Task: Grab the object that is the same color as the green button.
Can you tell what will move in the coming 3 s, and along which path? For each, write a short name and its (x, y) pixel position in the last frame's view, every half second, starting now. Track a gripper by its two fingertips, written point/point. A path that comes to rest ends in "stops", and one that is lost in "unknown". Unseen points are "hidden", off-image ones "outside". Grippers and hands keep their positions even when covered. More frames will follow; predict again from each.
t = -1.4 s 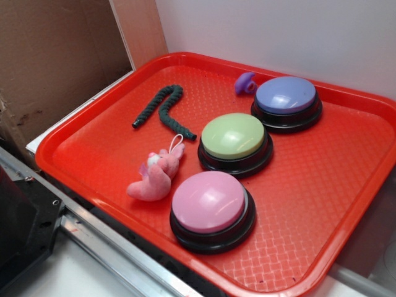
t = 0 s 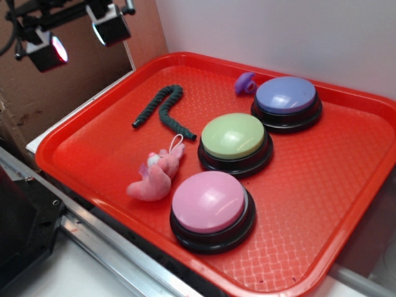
dark green rope: (164, 110) (164, 110) (164, 110) (165, 110) (166, 111) (158, 85) (150, 60)
robot's right gripper: (64, 63)/(114, 42) (119, 103)/(162, 84) (141, 127)/(182, 109) (155, 121)/(185, 107) (159, 117)/(173, 110) (152, 107)/(164, 104) (130, 46)/(142, 47)

